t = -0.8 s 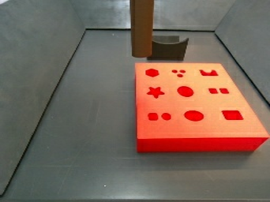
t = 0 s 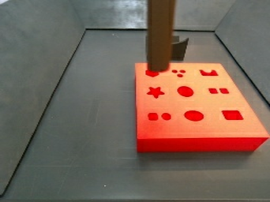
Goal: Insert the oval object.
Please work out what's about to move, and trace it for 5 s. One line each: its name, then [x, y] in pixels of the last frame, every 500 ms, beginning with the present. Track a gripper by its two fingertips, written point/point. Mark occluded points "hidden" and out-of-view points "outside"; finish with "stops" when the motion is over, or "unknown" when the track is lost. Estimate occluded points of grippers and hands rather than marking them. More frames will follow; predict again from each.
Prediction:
brown oval peg: [160, 30] [171, 32] [183, 35] [201, 40] [219, 41] [227, 42] [229, 46] [229, 51] [225, 58] [217, 68] [216, 75]
gripper: outside outside outside outside outside outside outside [260, 18]/[224, 17] [252, 27]/[220, 27] [240, 46]/[211, 44] [239, 53]/[211, 52]

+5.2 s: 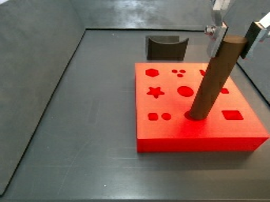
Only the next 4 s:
brown oval peg: [217, 77] [215, 78] [214, 76] [211, 77] [213, 78] [216, 77] [216, 77] [212, 79] [208, 80]
gripper: [240, 54]/[212, 53] [238, 55]/[210, 53] [237, 51]/[211, 52] [231, 54]/[203, 54] [233, 54]/[206, 54] [234, 52]/[206, 52] [238, 53]/[211, 53] [234, 54]/[207, 54] [226, 63]/[200, 62]

